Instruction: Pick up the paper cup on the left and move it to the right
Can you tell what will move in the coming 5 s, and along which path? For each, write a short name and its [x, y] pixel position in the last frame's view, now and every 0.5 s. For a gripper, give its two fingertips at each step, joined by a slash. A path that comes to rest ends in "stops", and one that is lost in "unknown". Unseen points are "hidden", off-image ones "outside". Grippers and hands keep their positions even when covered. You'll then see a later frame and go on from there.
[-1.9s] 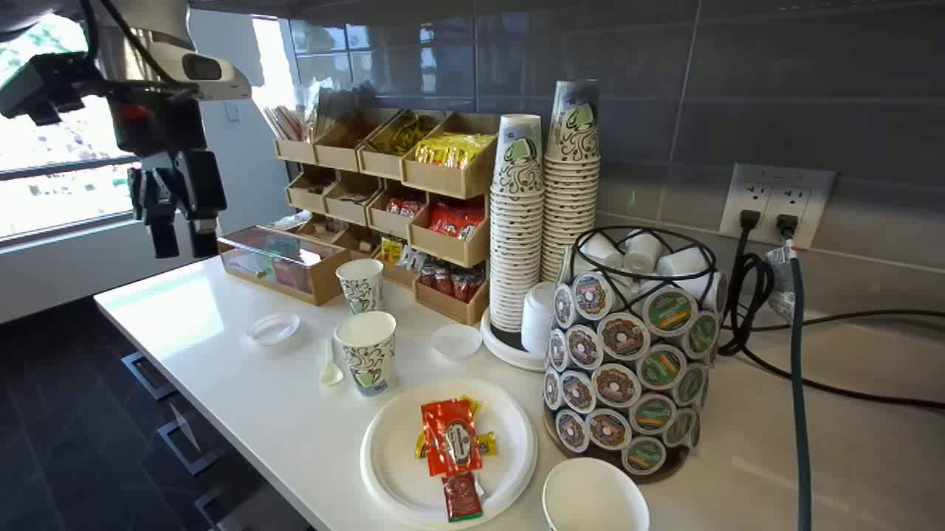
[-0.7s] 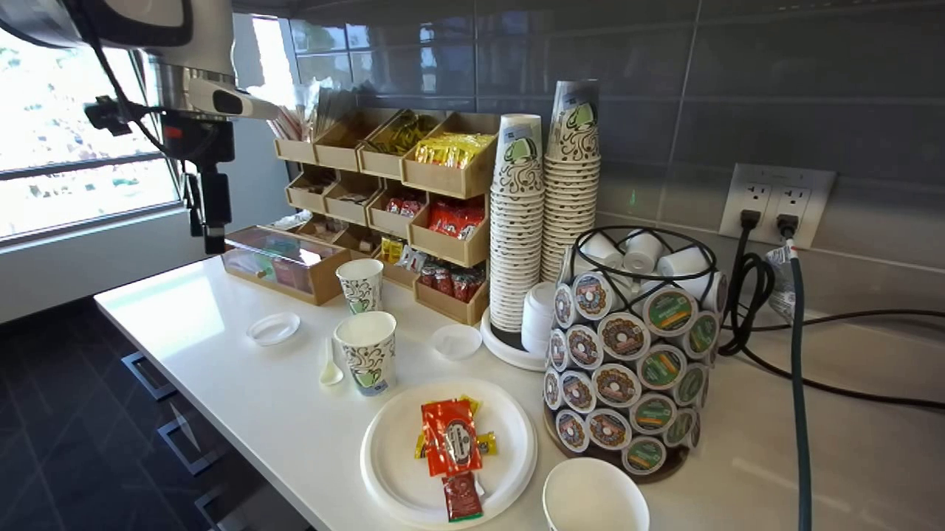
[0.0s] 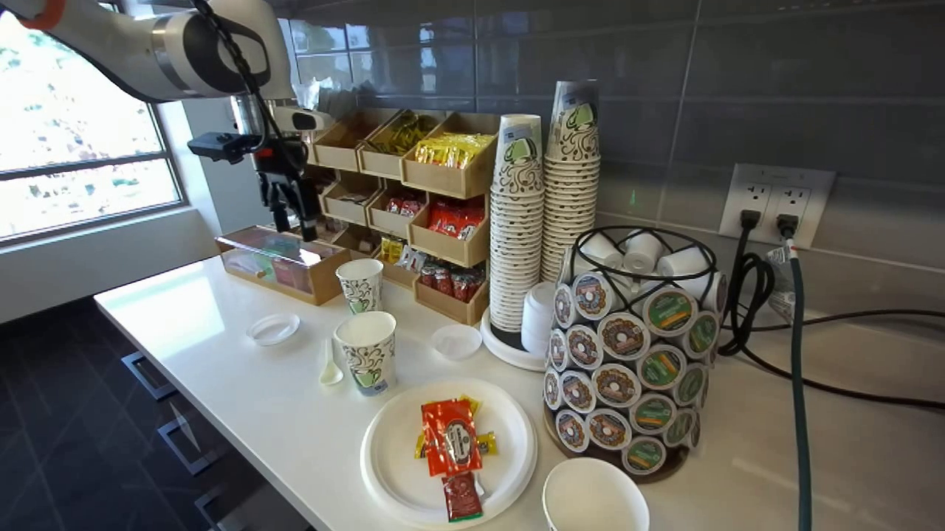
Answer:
patterned paper cup: [362, 289] [362, 289] [362, 289] [362, 289] [362, 289] [362, 289] [362, 287] [362, 284] [354, 260] [352, 265] [391, 281]
gripper: [312, 241]/[286, 233] [331, 242]/[305, 235] [331, 241]/[305, 234] [330, 248]/[303, 240] [346, 258]/[321, 250] [356, 268]/[340, 262] [359, 272]/[348, 267] [354, 265]/[353, 264] [348, 235]/[347, 234] [341, 230]/[339, 230] [376, 244]/[374, 244]

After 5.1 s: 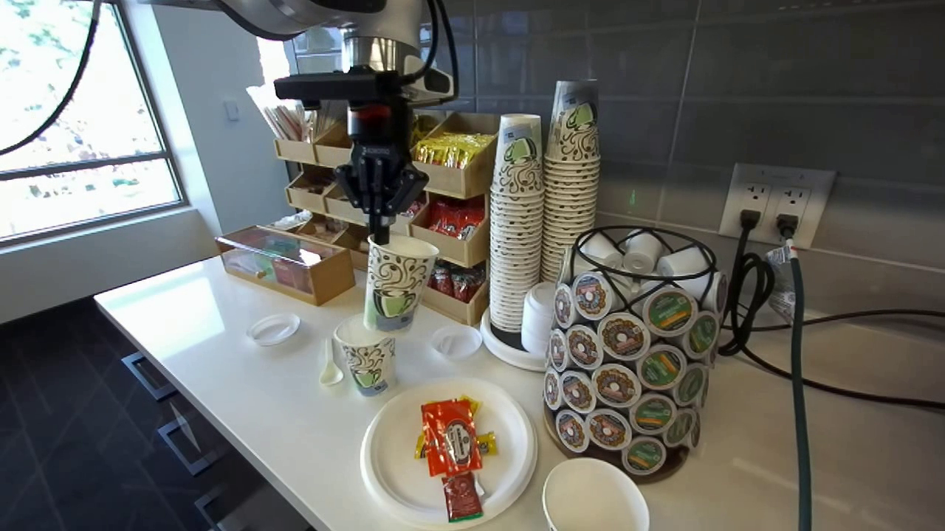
patterned paper cup: [397, 283] [441, 314] [458, 345] [471, 342] [537, 348] [600, 370] [656, 422] [712, 475] [739, 521] [716, 528] [712, 528]
gripper: [384, 246]/[381, 245] [425, 271]/[423, 271] [440, 299]/[438, 298] [443, 295]/[440, 294] [497, 286]/[494, 285] [588, 313]/[585, 312] [658, 368]/[655, 365] [708, 405]/[705, 402] [718, 479]/[715, 475] [710, 519]/[705, 511] [736, 523]/[693, 462]

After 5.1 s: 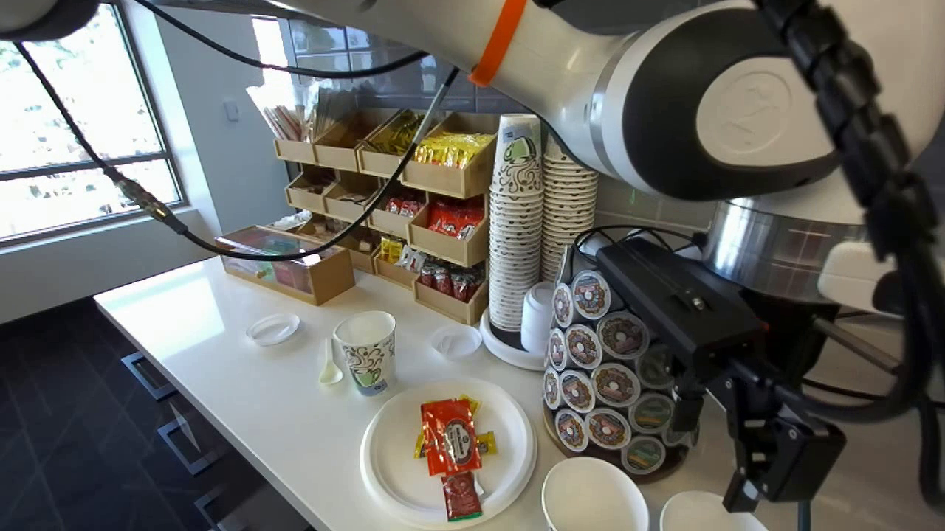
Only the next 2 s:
gripper: [741, 512]/[686, 439] [778, 445]/[669, 366] [696, 340]/[587, 285] [571, 237]/[492, 210] [520, 202]/[462, 186]

